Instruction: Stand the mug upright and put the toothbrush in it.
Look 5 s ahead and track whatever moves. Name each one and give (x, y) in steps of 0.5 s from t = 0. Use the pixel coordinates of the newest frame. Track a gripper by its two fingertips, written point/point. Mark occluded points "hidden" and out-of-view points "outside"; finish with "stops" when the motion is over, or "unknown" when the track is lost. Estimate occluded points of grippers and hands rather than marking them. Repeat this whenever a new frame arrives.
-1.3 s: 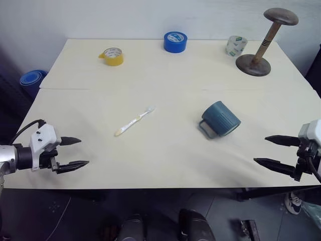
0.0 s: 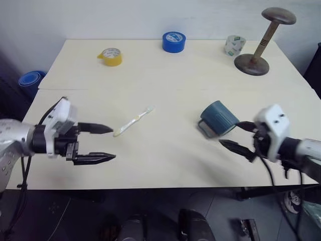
teal mug: (218, 119) (218, 119) (219, 117) (207, 114) (192, 111) (186, 109) (194, 111) (205, 115) (209, 116) (207, 116) (212, 117)
left gripper: (113, 131)/(116, 156) (143, 129)/(140, 156) (150, 127)/(147, 153) (145, 119)/(145, 144) (138, 110)/(142, 133) (134, 106)/(140, 127) (134, 106)/(140, 126) (126, 108)/(136, 124) (138, 109)/(147, 121) (141, 110)/(144, 115) (181, 61)/(183, 63)
right gripper: (235, 124)/(219, 141) (209, 124)/(200, 137) (207, 121)/(199, 129) (197, 118)/(188, 123) (185, 114)/(174, 118) (185, 120)/(170, 122) (196, 131)/(180, 142) (209, 127)/(192, 145) (214, 118)/(195, 138) (215, 121)/(196, 142) (236, 114)/(214, 132)

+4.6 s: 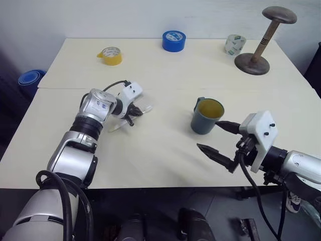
teal mug: (207, 115) (213, 117) (212, 116) (211, 116) (211, 116) (211, 115) (211, 115) (212, 116) stops
white and yellow toothbrush: (131, 119) (135, 117) (133, 117) (131, 114) (129, 111) (128, 108) (129, 111) (131, 110) (136, 115) (142, 103) (179, 95)
left gripper: (141, 111)/(142, 114) (191, 48)/(194, 50) (138, 95)/(144, 103) (135, 101)/(140, 108) (132, 107)/(136, 112) (130, 111)/(132, 115) (145, 97)/(147, 100) (128, 103)/(132, 111) (136, 114)/(138, 116) (144, 101)/(147, 104) (181, 93)/(185, 96)
right gripper: (215, 123)/(197, 144) (242, 111)/(218, 129) (236, 119)/(212, 135) (232, 121)/(209, 137) (228, 122)/(206, 139) (224, 123)/(203, 141) (228, 121)/(206, 139) (226, 124)/(204, 141) (227, 125)/(204, 142) (228, 124)/(206, 142) (238, 122)/(213, 138)

